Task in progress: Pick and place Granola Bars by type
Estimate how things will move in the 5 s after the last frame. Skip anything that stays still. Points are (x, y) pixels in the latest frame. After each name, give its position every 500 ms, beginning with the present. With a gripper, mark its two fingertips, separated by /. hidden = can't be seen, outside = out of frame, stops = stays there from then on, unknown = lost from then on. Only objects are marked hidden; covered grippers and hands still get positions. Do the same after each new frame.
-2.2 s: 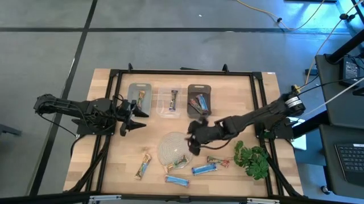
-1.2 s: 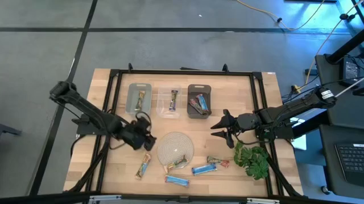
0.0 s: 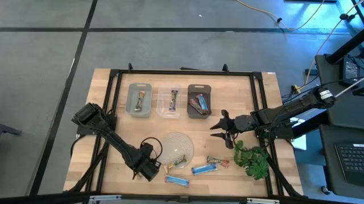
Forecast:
gold and blue granola bar: (143, 167) (143, 167) (143, 167) (143, 167) hidden hidden hidden (140, 98) (140, 99) (144, 100) (147, 100)
robot's left gripper: (143, 159)/(151, 163) (142, 161)/(150, 166) (143, 163)/(148, 166) (146, 162)/(148, 163) (148, 151)/(151, 152) (136, 106)/(139, 106) (138, 89)/(141, 89) (140, 93)/(143, 93) (140, 96)/(143, 96) (139, 96)/(143, 96) (154, 86)/(159, 89)
robot's right gripper: (211, 135)/(210, 129) (211, 135)/(210, 129) (211, 135)/(210, 129) (211, 135)/(210, 129) (211, 135)/(210, 129) (209, 130)/(210, 124) (209, 125)/(210, 120) (209, 120)/(210, 115) stops

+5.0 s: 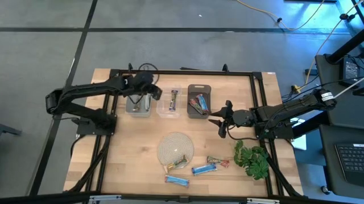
robot's left gripper: (154, 86)/(159, 89) (173, 119)/(175, 127) (179, 151)/(180, 159) (180, 157)/(182, 164) (176, 156)/(178, 164) (172, 157)/(175, 164) (175, 159)/(177, 166) (175, 159)/(177, 166) (175, 161)/(176, 165) (175, 162)/(176, 165) (161, 129)/(163, 131)

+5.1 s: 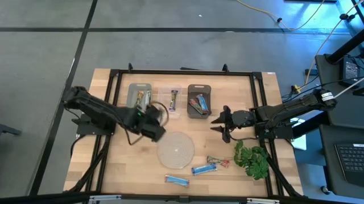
red and green granola bar: (218, 162) (218, 162) (218, 162) (218, 162) (218, 162) (218, 162) (218, 162) (218, 162) (218, 162) (217, 158) (214, 151)
robot's left gripper: (156, 119)/(158, 121) (136, 96)/(138, 97) (140, 95)/(142, 96) (141, 94)/(143, 95) (141, 95)/(145, 96) (159, 104)/(163, 107) (161, 115)/(164, 119) (162, 118)/(165, 122) stops
robot's right gripper: (210, 129)/(211, 124) (207, 126)/(208, 121) (207, 126)/(208, 121) (207, 126)/(208, 121) (211, 125)/(212, 120) (218, 138)/(218, 132) (218, 155)/(218, 150) (216, 163)/(216, 154) (217, 165)/(218, 156) (218, 163)/(219, 159) (213, 155)/(214, 153)

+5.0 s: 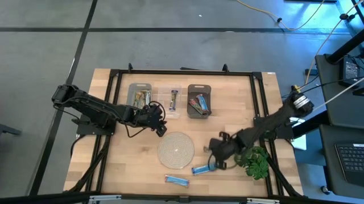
red and green granola bar: (214, 151) (208, 133) (201, 114) (197, 104) (195, 106) stops
blue granola bar: (204, 169) (204, 169) (204, 169) (204, 169) (204, 169) (204, 169) (204, 169) (204, 169) (204, 168) (204, 167) (204, 156)
robot's right gripper: (213, 155)/(214, 153) (205, 118)/(207, 117) (203, 101)/(205, 100) (199, 106)/(201, 105) (198, 106)/(200, 105) (196, 104)/(201, 100) (201, 142)/(199, 134) (208, 166)/(206, 158) (210, 172)/(208, 165) (208, 168)/(207, 163) (209, 162)/(209, 158)

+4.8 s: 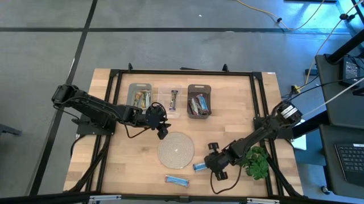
blue granola bar: (205, 165) (201, 143) (197, 130) (192, 126) (189, 126) (186, 125) (183, 125) (182, 126) (180, 110) (173, 99) (168, 101)
robot's left gripper: (168, 120)/(171, 125) (168, 121)/(172, 124) (184, 117)/(185, 123) (185, 125)/(183, 132) (185, 125)/(183, 132) (185, 124)/(183, 131) (184, 125)/(184, 128) (184, 126)/(184, 128) (183, 110)/(183, 112) (174, 99)/(175, 99) (167, 97)/(168, 97)
robot's right gripper: (209, 167)/(209, 163) (204, 147)/(204, 143) (199, 135)/(199, 131) (193, 131)/(193, 127) (186, 132)/(186, 128) (184, 132)/(184, 128) (184, 132)/(184, 128) (183, 137)/(184, 130) (200, 134)/(201, 125) stops

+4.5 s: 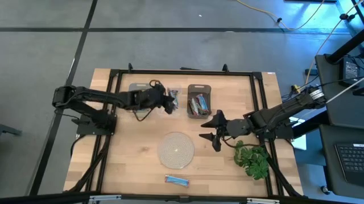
blue granola bar: (173, 99) (168, 101) (164, 103) stops
robot's left gripper: (174, 99)/(175, 99) (167, 97)/(168, 97) (168, 103)/(169, 104) (169, 104)/(170, 104) (168, 102)/(171, 103) (173, 102)/(174, 106) (169, 123)/(170, 128) (165, 128)/(166, 133) (162, 133)/(162, 139) stops
robot's right gripper: (199, 135)/(201, 126) (199, 135)/(201, 126) (199, 133)/(201, 124) (199, 133)/(202, 124) (200, 133)/(202, 124) (200, 134)/(202, 125) (192, 145)/(193, 136) (184, 165)/(183, 155) (179, 181)/(179, 172) (178, 187)/(177, 175) (178, 186)/(177, 174)

